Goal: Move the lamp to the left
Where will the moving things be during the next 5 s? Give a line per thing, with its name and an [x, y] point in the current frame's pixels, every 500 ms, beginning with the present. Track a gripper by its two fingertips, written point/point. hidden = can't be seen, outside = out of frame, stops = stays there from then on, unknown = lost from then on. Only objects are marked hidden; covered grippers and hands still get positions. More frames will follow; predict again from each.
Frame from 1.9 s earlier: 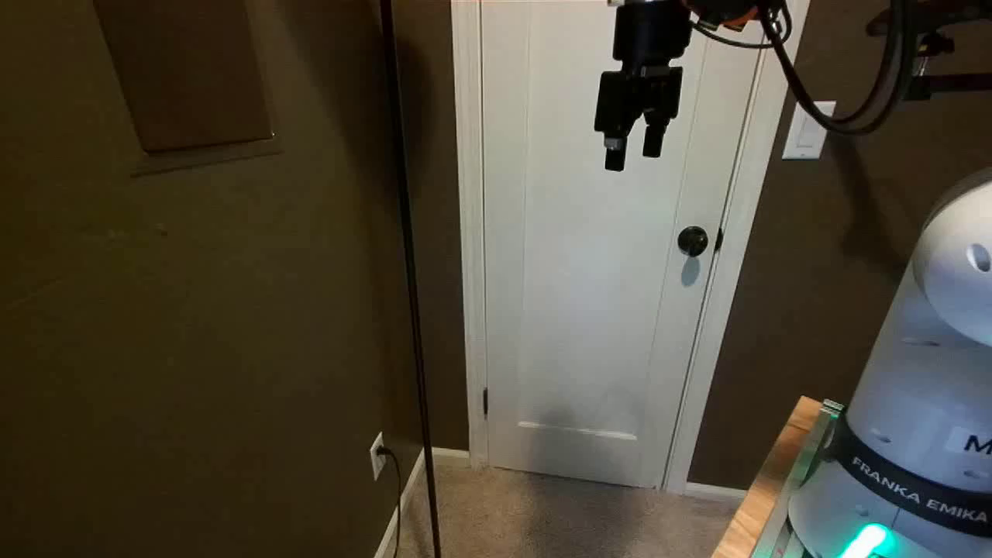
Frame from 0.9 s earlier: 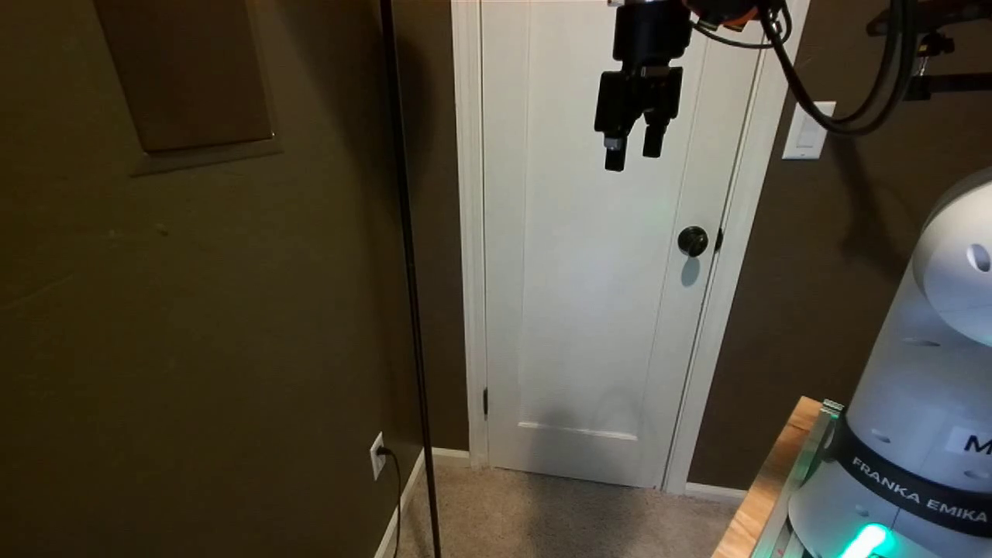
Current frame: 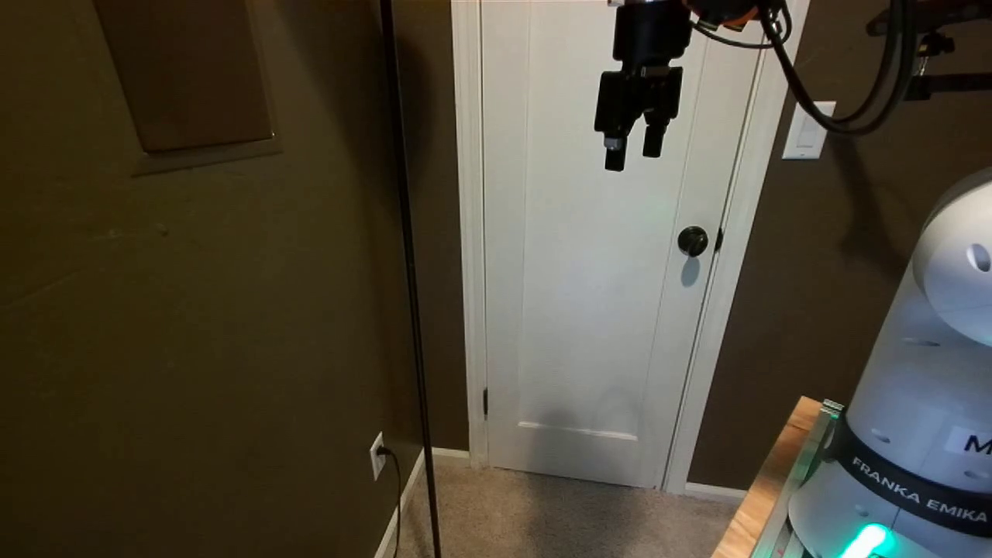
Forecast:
gripper: [650, 156]/[615, 169] [614, 152]/[584, 162] [542, 150]/[528, 160] [473, 127]/[470, 134] [424, 96]/[431, 98] [422, 95]/[429, 98] [420, 94]/[422, 92] [405, 91]/[408, 88] [389, 87]/[394, 91] stops

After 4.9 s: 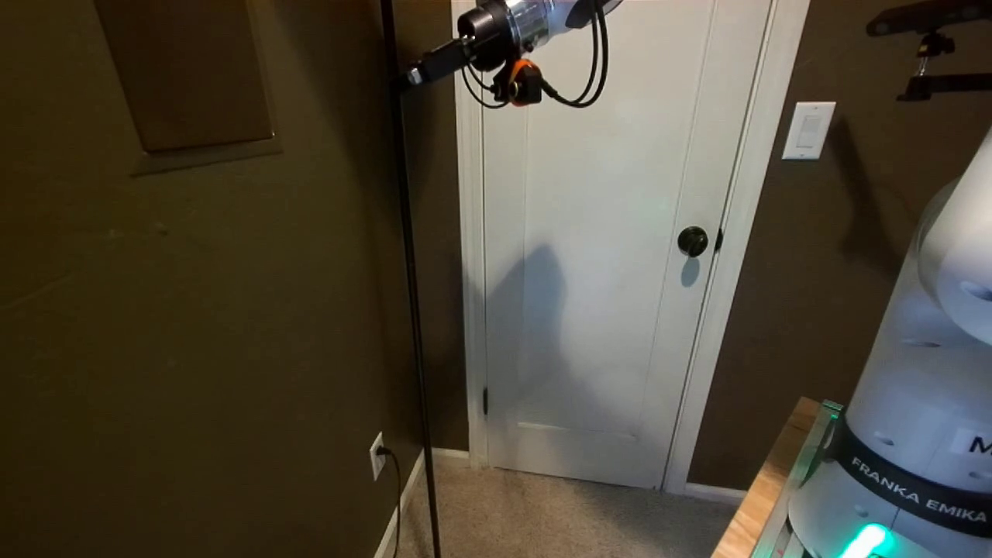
black floor lamp: [411, 279] [411, 279] [410, 279] [410, 279] [409, 279] [412, 278] [407, 276] [398, 274] [387, 273] [363, 273] [340, 275]
gripper: [391, 91]/[395, 91] [387, 88]/[395, 88] [386, 88]/[389, 88] [387, 88]/[390, 87] [384, 86]/[386, 86] [386, 82]/[388, 81] [384, 65]/[387, 64] [367, 45]/[371, 44] [355, 32]/[361, 31] [320, 28]/[327, 27] [294, 36]/[302, 34]

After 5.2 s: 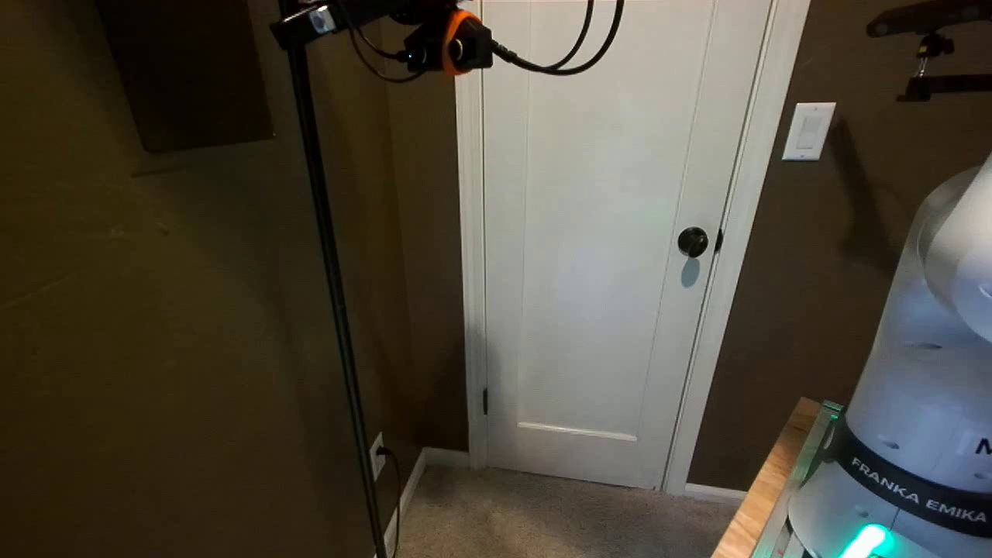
black floor lamp: [332, 276] [309, 279] [288, 279] [263, 279] [246, 279] [241, 279] [235, 279] [229, 279] [225, 279] stops
gripper: [282, 41]/[290, 39] [246, 48]/[256, 46] [222, 42]/[233, 40] [184, 42]/[197, 41] [161, 55]/[174, 54] [159, 57]/[173, 57] [146, 52]/[162, 52] [142, 50]/[158, 51] [140, 57]/[155, 57] outside [167, 31]/[210, 30]

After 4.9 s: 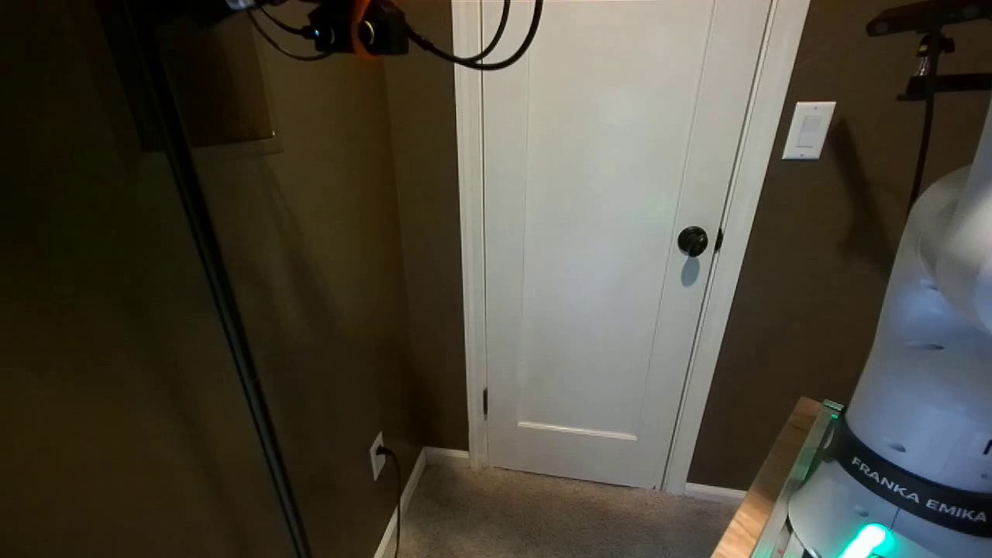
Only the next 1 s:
gripper: [145, 16]/[193, 15] [311, 77]/[341, 76] [448, 103]/[474, 108]

